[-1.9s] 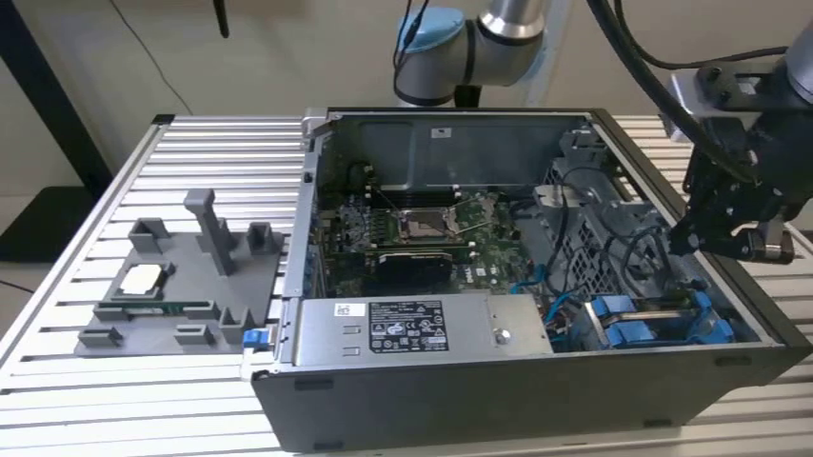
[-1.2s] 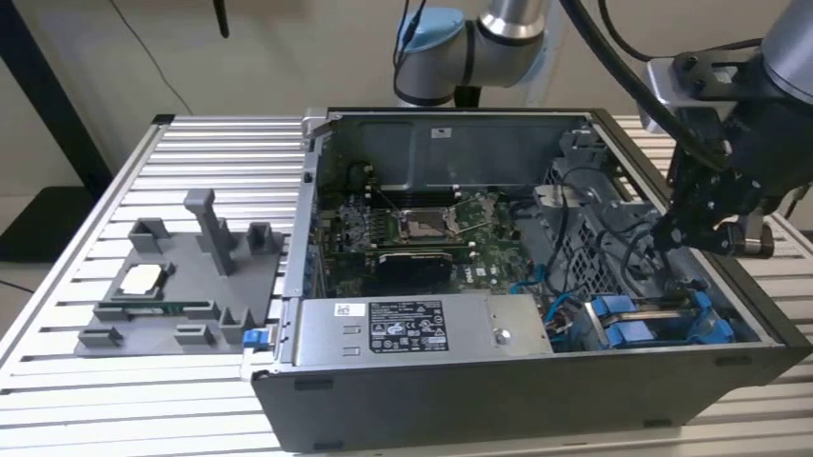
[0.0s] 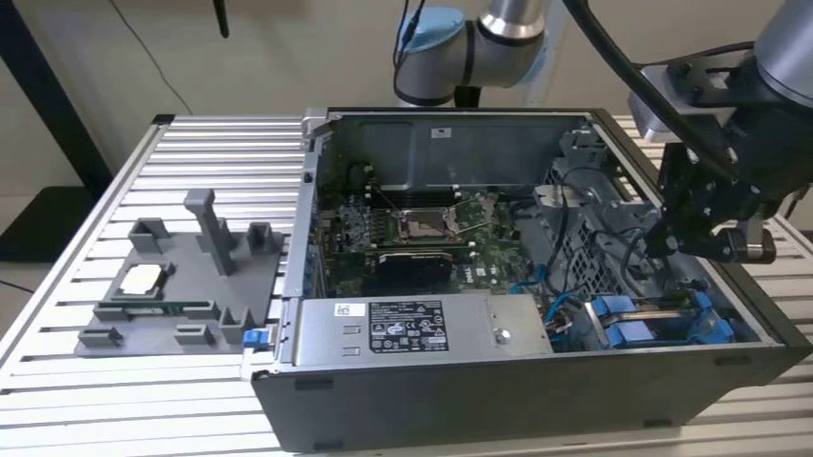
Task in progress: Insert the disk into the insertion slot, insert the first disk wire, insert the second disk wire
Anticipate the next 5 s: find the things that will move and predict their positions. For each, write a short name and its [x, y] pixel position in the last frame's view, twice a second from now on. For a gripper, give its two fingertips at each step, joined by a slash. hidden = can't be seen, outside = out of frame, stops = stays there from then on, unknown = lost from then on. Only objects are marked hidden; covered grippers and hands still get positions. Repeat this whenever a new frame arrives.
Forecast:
gripper: [655, 242]/[657, 247] [659, 249]/[661, 255] [662, 257]/[665, 263] [663, 263]/[665, 269] [657, 268]/[659, 274] [657, 269]/[659, 275] [654, 275]/[656, 281] [657, 280]/[659, 286] [658, 284]/[660, 290] [658, 284]/[660, 290] [658, 276]/[660, 281]

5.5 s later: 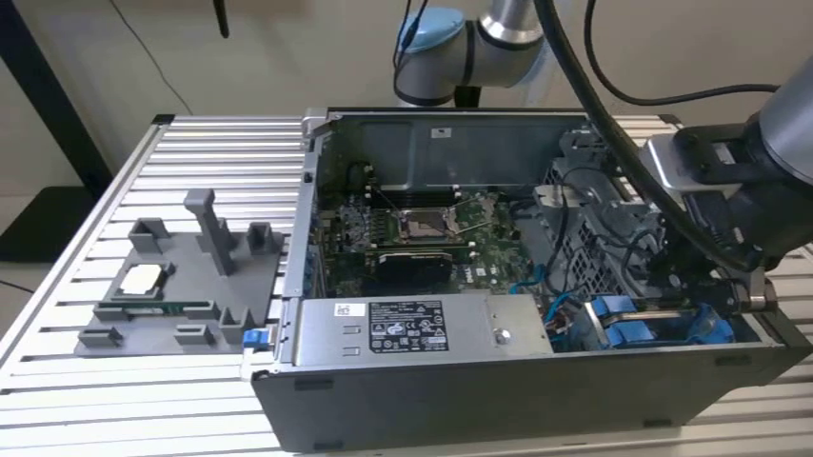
gripper: [657, 271]/[660, 277] [659, 270]/[664, 284] [654, 258]/[658, 272] [656, 264]/[658, 270] [658, 265]/[660, 271] [661, 276]/[662, 282] [658, 285]/[659, 291] stops

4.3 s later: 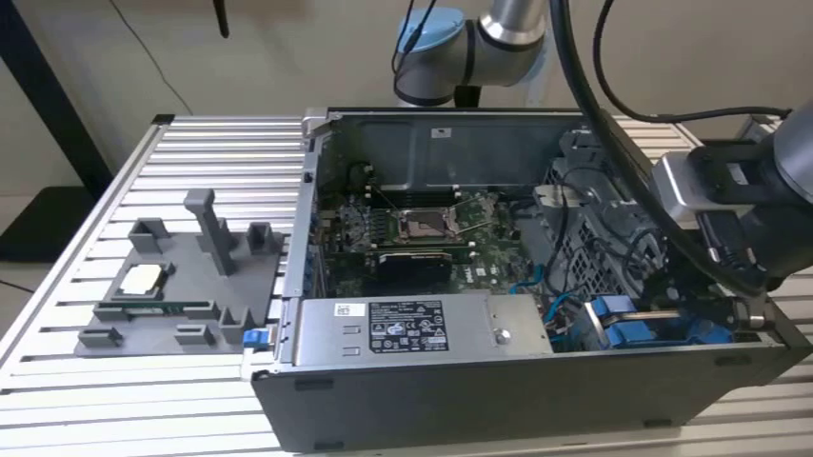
gripper: [656, 287]/[657, 292] [656, 288]/[658, 293] [656, 286]/[658, 291] [662, 285]/[664, 290] [664, 285]/[666, 291] [665, 287]/[667, 292] [664, 288]/[666, 294] [663, 289]/[665, 294] [662, 290]/[664, 296] [659, 287]/[664, 300] [669, 273]/[673, 287]

